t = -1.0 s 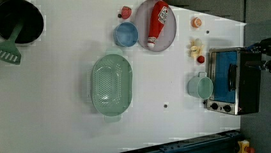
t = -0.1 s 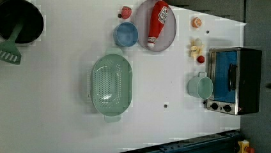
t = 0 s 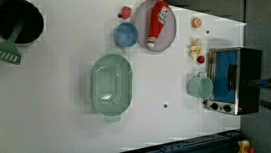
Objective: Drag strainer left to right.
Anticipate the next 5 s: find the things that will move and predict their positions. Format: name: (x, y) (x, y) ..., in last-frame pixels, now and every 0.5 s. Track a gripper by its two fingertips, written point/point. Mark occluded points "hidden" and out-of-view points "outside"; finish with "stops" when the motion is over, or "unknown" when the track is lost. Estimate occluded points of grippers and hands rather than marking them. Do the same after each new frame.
green oval strainer: (111, 85) (111, 85) (111, 85) (111, 85) (113, 85) (115, 86) (123, 84) (140, 83) (159, 82) (173, 82) (179, 81)
black robot gripper: (245, 82)/(270, 101) (172, 84)/(188, 103) (124, 85)/(135, 107) (112, 84)/(118, 105) (116, 75)/(120, 96) (119, 76)/(122, 95) (131, 72)/(132, 92) (145, 72)/(146, 90) (162, 72)/(163, 90) (176, 72)/(177, 89) (181, 72)/(184, 88)

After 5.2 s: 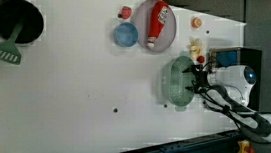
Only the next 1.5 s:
black robot gripper: (182, 72)/(185, 88) (190, 74)/(199, 88) (237, 76)/(245, 90) (263, 76)/(270, 91)

